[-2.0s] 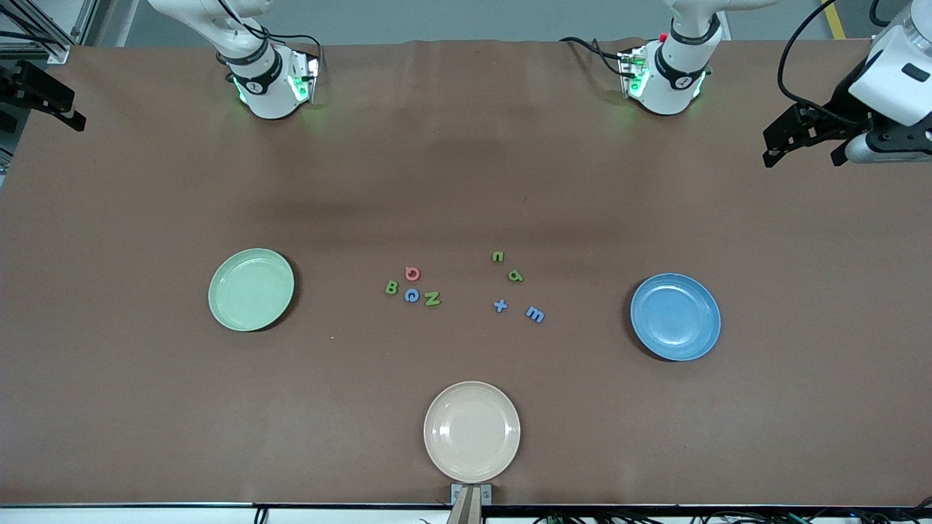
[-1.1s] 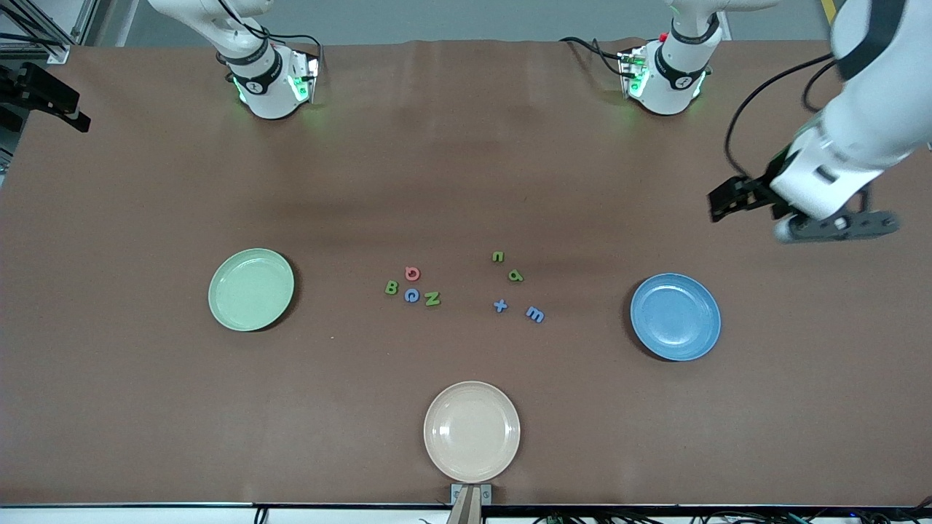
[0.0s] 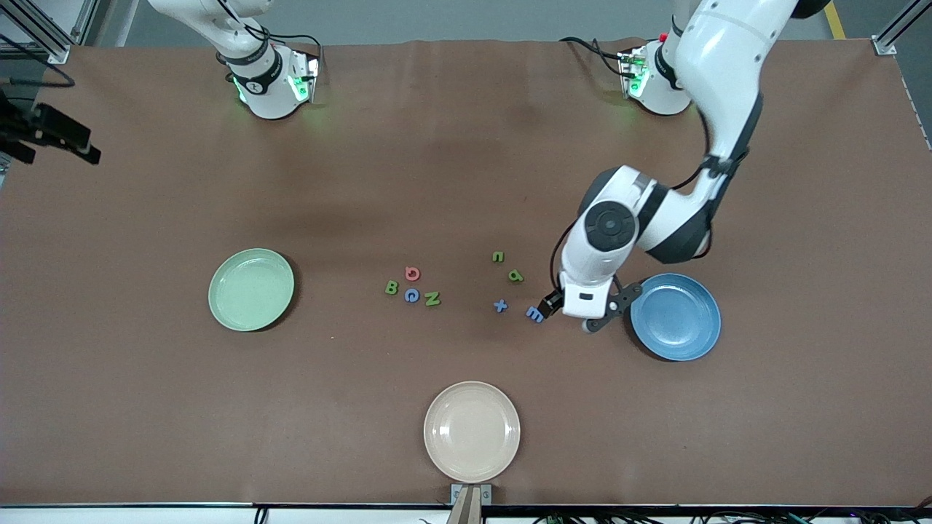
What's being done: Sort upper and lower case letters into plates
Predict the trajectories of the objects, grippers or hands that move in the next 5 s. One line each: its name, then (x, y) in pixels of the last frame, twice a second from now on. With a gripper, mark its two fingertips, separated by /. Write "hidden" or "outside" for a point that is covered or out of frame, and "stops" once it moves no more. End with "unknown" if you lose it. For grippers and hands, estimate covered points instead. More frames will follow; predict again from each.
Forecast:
blue letter m: (534, 314) (534, 314) hidden hidden hidden hidden hidden hidden (664, 310) stops
robot's left gripper: (553, 308)/(583, 283) (533, 310)/(555, 287) (527, 320)/(544, 299) (530, 316)/(539, 306) (574, 335)/(581, 326) (658, 317)/(667, 310) (658, 307)/(674, 294) (590, 315)/(618, 288) (537, 307)/(562, 280) (512, 289)/(533, 269) (510, 283)/(520, 272)
robot's right gripper: (37, 159)/(97, 159) (101, 251)/(153, 251) (230, 268)/(274, 279) (315, 281)/(353, 290) (350, 288)/(372, 294) (364, 293)/(385, 300) (375, 290)/(396, 296) (385, 288)/(400, 292) (379, 290)/(389, 294) (301, 298)/(312, 300) (250, 288)/(261, 289)

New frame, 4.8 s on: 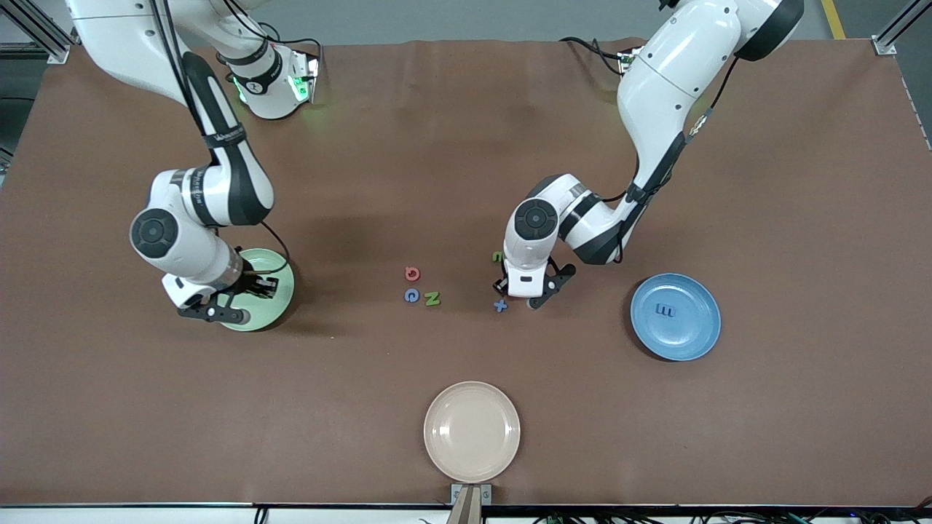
robot's left gripper: (509, 288)/(528, 270) (511, 281)/(519, 274) (568, 314)/(576, 306) (657, 318)/(667, 311) (691, 327)/(705, 319) (629, 331)/(660, 308) (523, 317)/(548, 288) (494, 311)/(518, 286) (495, 306)/(513, 287) (500, 303)/(507, 296) (548, 323)/(555, 315)
robot's right gripper: (260, 293)/(272, 294) (253, 280)/(264, 281) (251, 276)/(270, 277) (264, 280)/(300, 287) (331, 286)/(365, 300) (375, 296)/(406, 314) (389, 293)/(412, 307) (398, 290)/(418, 302) (404, 292)/(415, 299) (387, 291)/(399, 298) (286, 295)/(301, 298)

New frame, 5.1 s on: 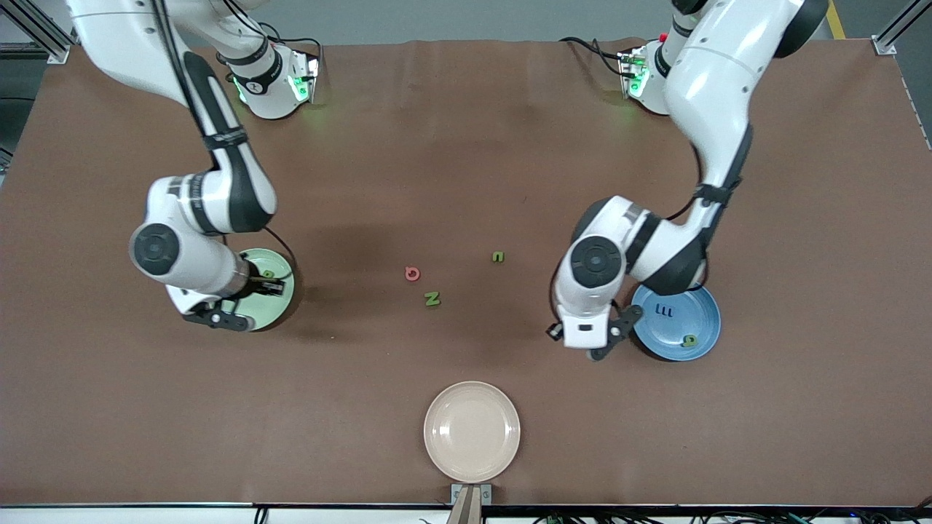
robot's left gripper: (567, 325)/(575, 316) (652, 317)/(661, 311) (673, 316)/(695, 302) (578, 292)/(610, 271) (491, 266)/(519, 246) (488, 260)/(509, 246) (489, 259)/(510, 247) (494, 258)/(506, 251) (509, 279)/(520, 272) (619, 331)/(631, 324) (670, 325)/(683, 319)
robot's right gripper: (265, 290)/(280, 292) (232, 282)/(246, 283) (231, 283)/(245, 284) (229, 283)/(242, 284) (222, 283)/(254, 286) (303, 262)/(338, 273) (360, 256)/(396, 265) (384, 267)/(420, 272) (397, 270)/(431, 272) (401, 273)/(426, 273) (406, 276)/(420, 276)

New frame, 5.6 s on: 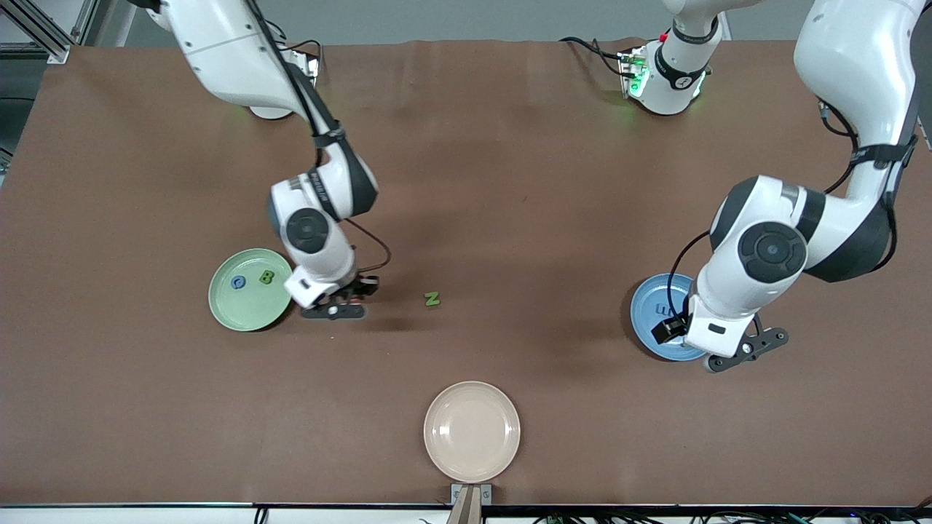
robot's left gripper: (667, 335)/(709, 316) (679, 295)/(733, 279) (746, 233)/(809, 227) (795, 190)/(861, 186) (796, 189)/(863, 187) (785, 190)/(850, 189) stops
robot's right gripper: (349, 296)/(363, 295) (254, 301)/(268, 299) (233, 302)/(248, 299) (240, 303)/(259, 299) (281, 301)/(320, 303) (367, 295)/(403, 306) (395, 295)/(431, 303) (411, 292)/(446, 297) (423, 294)/(450, 296) (424, 298)/(446, 299) (411, 306)/(425, 307)

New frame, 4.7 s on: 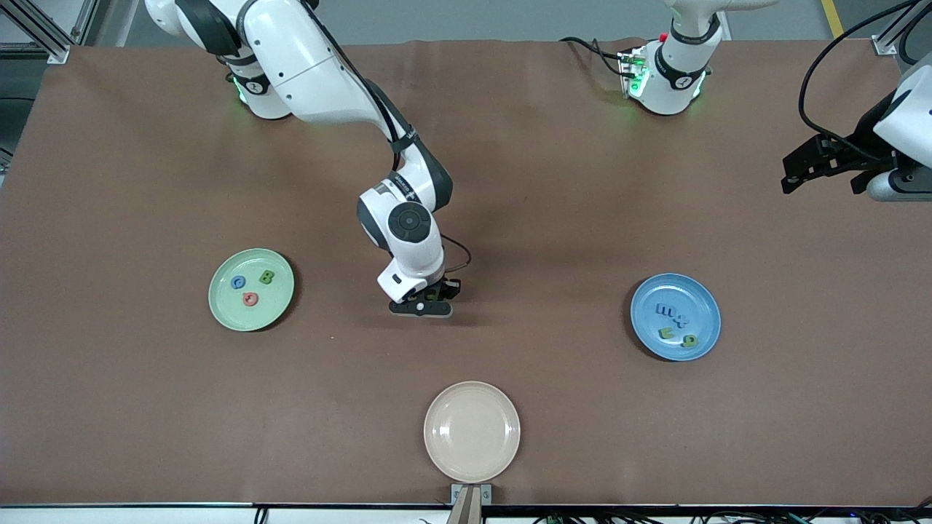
green letter N: hidden hidden (291, 301) (259, 295) hidden hidden hidden (281, 288) stops
robot's right gripper: (427, 300)/(441, 301) (381, 309)/(395, 309) (271, 310)/(286, 308) (256, 297)/(270, 295) (269, 288)/(285, 284) (228, 287)/(269, 279) (130, 277)/(178, 275) (62, 261)/(118, 262) (53, 249)/(110, 250) (49, 227)/(106, 229) (53, 201)/(109, 200)

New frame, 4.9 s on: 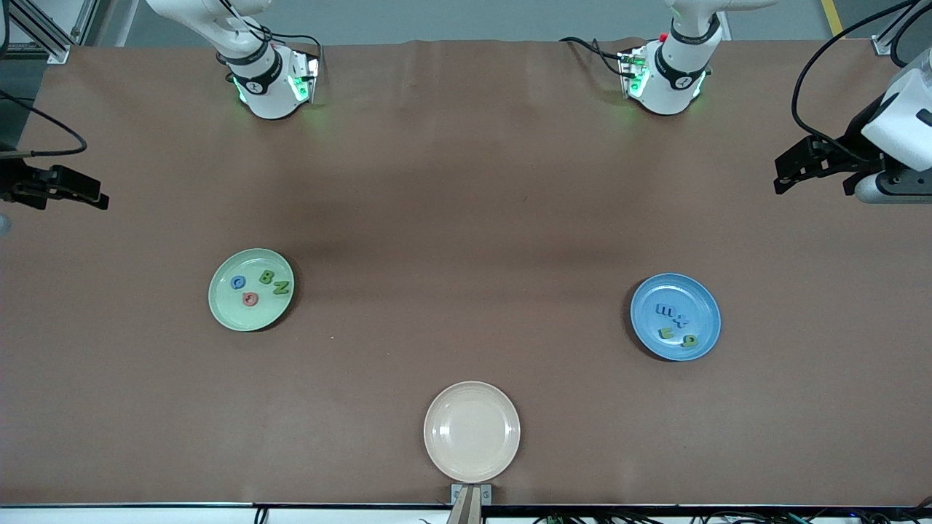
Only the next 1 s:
robot's right gripper: (49, 204)/(106, 204) (52, 184)/(107, 184) (42, 170)/(99, 169)

